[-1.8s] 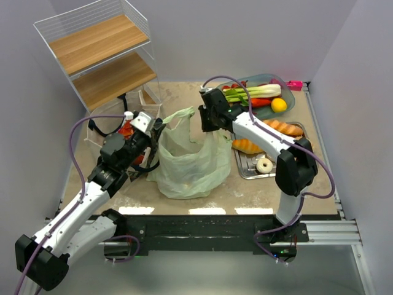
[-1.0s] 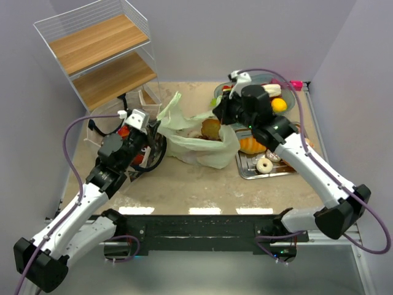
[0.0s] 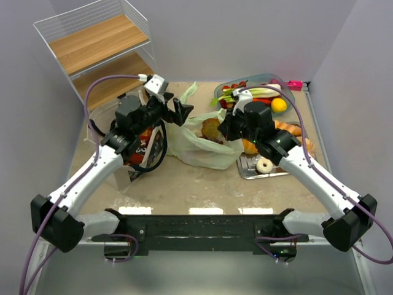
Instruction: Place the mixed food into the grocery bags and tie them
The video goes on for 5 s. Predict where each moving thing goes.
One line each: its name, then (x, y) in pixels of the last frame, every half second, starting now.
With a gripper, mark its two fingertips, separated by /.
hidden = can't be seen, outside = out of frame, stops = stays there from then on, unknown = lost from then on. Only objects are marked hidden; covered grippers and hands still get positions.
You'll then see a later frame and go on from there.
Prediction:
light green plastic bag: (203, 138) (202, 137) (200, 136) (199, 155) (201, 154) stops
robot's left gripper: (174, 94)/(192, 106) (190, 91)/(199, 97) (183, 82)/(183, 82) (176, 108)/(176, 108) (160, 105)/(177, 117) (164, 110)/(182, 127) (182, 109)/(194, 128) (187, 110)/(198, 130) stops
robot's right gripper: (219, 127)/(219, 127) (219, 131)/(219, 131) (223, 110)/(224, 110) (229, 128)/(234, 128) (223, 102)/(247, 97) (190, 98)/(212, 92) (228, 105)/(248, 106) (231, 120)/(245, 122) (229, 120)/(241, 118) (229, 122)/(241, 121) (230, 122)/(237, 121)

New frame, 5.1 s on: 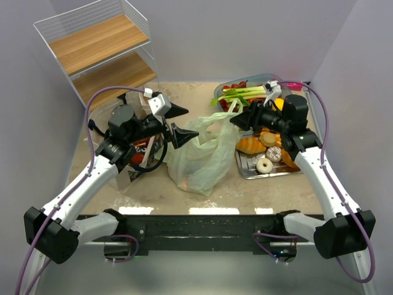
robot's left gripper: (188, 111)/(198, 132) (197, 106)/(204, 128) (210, 103)/(212, 124) (220, 125)/(218, 135) (215, 131)/(215, 131) (204, 125)/(204, 125) (203, 127)/(203, 127) (202, 128)/(202, 128) stops
robot's right gripper: (231, 119)/(237, 118) (231, 115)/(231, 115) (217, 120)/(217, 120) (213, 118)/(213, 118) (214, 117)/(214, 117) (224, 105)/(240, 95) (224, 115)/(241, 107) (218, 119)/(232, 110) (212, 125)/(228, 116) (219, 124)/(237, 116) (220, 117)/(238, 111)

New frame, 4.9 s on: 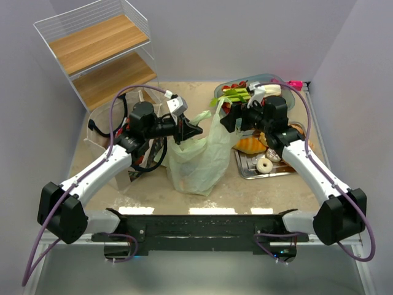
light green plastic bag: (200, 152) (200, 152) (201, 152) (200, 143) (210, 133) (213, 138) stops
robot's left gripper: (202, 130)/(202, 130) (201, 130)/(201, 130) (201, 131)/(201, 131) (199, 123)/(199, 123) (206, 113)/(206, 113) (210, 128)/(210, 128) (208, 128)/(211, 137) (209, 127)/(212, 135) (210, 127)/(212, 130) (211, 128)/(211, 128) (210, 132)/(210, 132)
robot's right gripper: (221, 121)/(238, 114) (218, 100)/(237, 94) (215, 104)/(232, 99) (218, 94)/(218, 94) (216, 93)/(216, 93) (210, 114)/(210, 114) (205, 111)/(205, 111) (200, 113)/(200, 113) (200, 116)/(200, 116) (200, 116)/(201, 115) (201, 104)/(208, 99)

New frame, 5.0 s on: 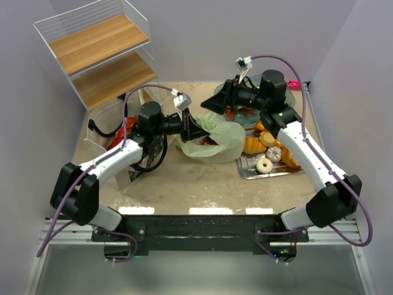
robot's left gripper: (210, 132)/(210, 132) (209, 135)/(209, 135) (209, 136)/(209, 136) (209, 137)/(209, 137) (208, 137)/(209, 145) (206, 134)/(206, 143) (205, 133)/(205, 135) (205, 133)/(205, 135) (204, 134)/(204, 139) (205, 134)/(205, 134) (205, 133)/(205, 133)
robot's right gripper: (202, 104)/(210, 99) (205, 121)/(213, 117) (203, 128)/(207, 121) (203, 132)/(205, 129) (204, 131)/(204, 131) (203, 132)/(203, 132) (202, 133)/(202, 133) (202, 133)/(202, 133) (203, 132)/(203, 132) (203, 131)/(203, 131) (203, 131)/(208, 124)

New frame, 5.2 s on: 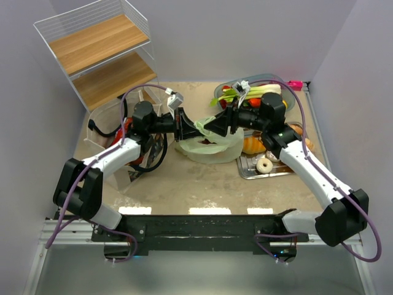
robot's left gripper: (204, 133)/(204, 133) (204, 133)/(204, 133) (203, 135)/(203, 135) (203, 136)/(203, 136) (202, 132)/(204, 137) (200, 128)/(204, 137) (198, 125)/(200, 137) (203, 130)/(204, 134) (201, 132)/(201, 132) (204, 134)/(204, 134) (205, 136)/(205, 136)
robot's right gripper: (205, 126)/(210, 120) (202, 131)/(202, 131) (202, 140)/(202, 140) (201, 140)/(201, 140) (201, 142)/(202, 142) (204, 140)/(204, 140) (204, 140)/(204, 140) (204, 140)/(204, 140) (203, 145)/(214, 139) (204, 139)/(216, 143) (204, 138)/(213, 146)

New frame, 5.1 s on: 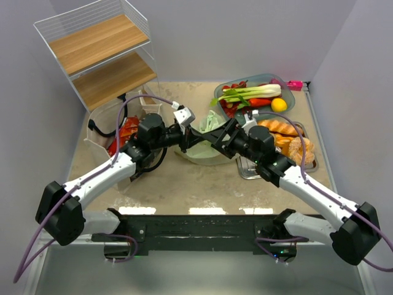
light green plastic bag: (206, 141) (207, 142) (208, 143) (208, 145) (207, 148) (206, 151) (205, 154) (204, 158) stops
robot's left gripper: (205, 137)/(205, 137) (202, 144)/(202, 144) (202, 145)/(202, 145) (203, 149)/(204, 151) (189, 135)/(200, 147) (200, 152)/(206, 159) (191, 137)/(200, 146) (197, 136)/(203, 146) (204, 138)/(206, 145) (206, 142)/(206, 142) (206, 142)/(206, 142)
robot's right gripper: (202, 135)/(211, 144) (198, 132)/(206, 142) (197, 133)/(203, 143) (199, 137)/(200, 137) (203, 135)/(203, 135) (203, 136)/(203, 136) (206, 133)/(206, 133) (204, 140)/(205, 140) (204, 142)/(204, 142) (204, 140)/(204, 140) (203, 141)/(207, 139)

